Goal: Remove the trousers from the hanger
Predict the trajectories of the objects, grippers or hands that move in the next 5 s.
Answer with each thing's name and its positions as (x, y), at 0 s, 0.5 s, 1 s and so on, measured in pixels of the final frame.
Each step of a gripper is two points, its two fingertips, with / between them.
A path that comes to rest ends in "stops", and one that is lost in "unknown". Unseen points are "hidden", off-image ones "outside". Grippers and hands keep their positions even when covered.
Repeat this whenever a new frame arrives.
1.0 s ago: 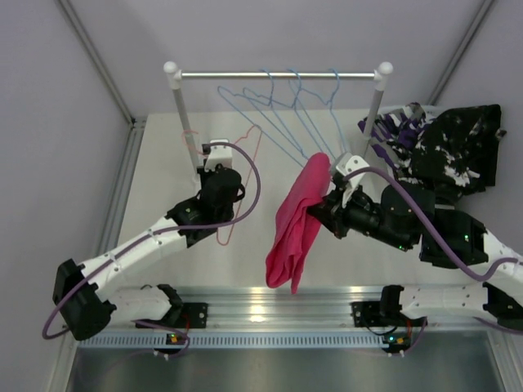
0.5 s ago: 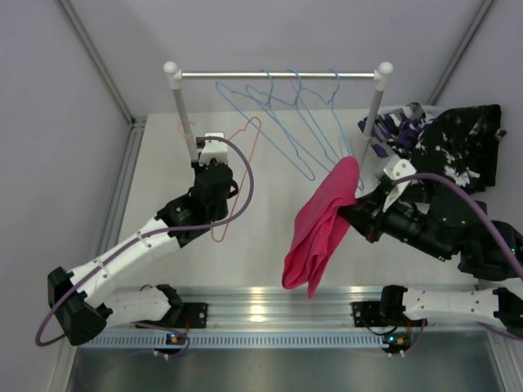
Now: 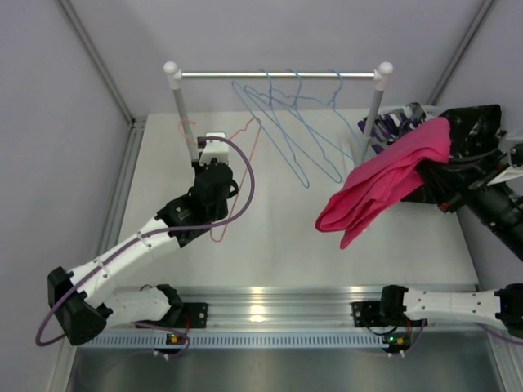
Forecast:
pink trousers: (386, 178) (439, 143) (448, 130) (451, 124) (461, 186) (450, 162) (447, 135) (451, 127) (448, 132) stops
pink wire hanger: (225, 169) (226, 169) (229, 170) (230, 170) (232, 171) (234, 172) (236, 173) (239, 175) (244, 178) (243, 179) (234, 178)
robot's left gripper: (210, 163)/(211, 163) (211, 163)/(212, 163) (215, 163)/(215, 163) (216, 163)/(216, 163) (219, 164)/(219, 164) (221, 165)/(222, 165) (223, 166)/(223, 166) (227, 168)/(227, 168) (235, 171)/(235, 171) (233, 171)/(233, 171) (223, 169)/(224, 169)
robot's right gripper: (411, 157)/(411, 157) (475, 117)/(476, 117) (512, 99)/(512, 99) (493, 94)/(493, 94) outside (483, 126)/(483, 126) (458, 104)/(458, 105) (481, 93)/(481, 93) (451, 94)/(454, 96) (423, 93)/(445, 106) (419, 76)/(444, 88)

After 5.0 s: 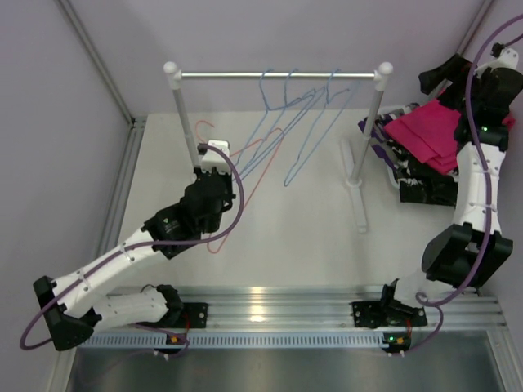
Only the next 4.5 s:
pink wire hanger: (235, 177) (230, 190) (222, 197) (214, 185) (220, 170) (227, 150) (232, 136) (234, 132) (232, 132) (230, 132)
robot's left gripper: (224, 169)/(224, 169) (219, 182)/(220, 182) (208, 188)/(209, 188) (192, 173)/(192, 173) (197, 153)/(198, 153) (210, 134)/(210, 134) (215, 114)/(216, 114) (221, 115)/(221, 115) (216, 124)/(225, 127) (199, 122)/(220, 125)
robot's right gripper: (421, 74)/(446, 86) (415, 85)/(440, 96) (411, 93)/(436, 104) (410, 94)/(435, 105) (409, 94)/(434, 104) (407, 95)/(432, 103) (405, 95)/(429, 103) (403, 98)/(428, 105) (402, 100)/(427, 107) (398, 100)/(423, 107)

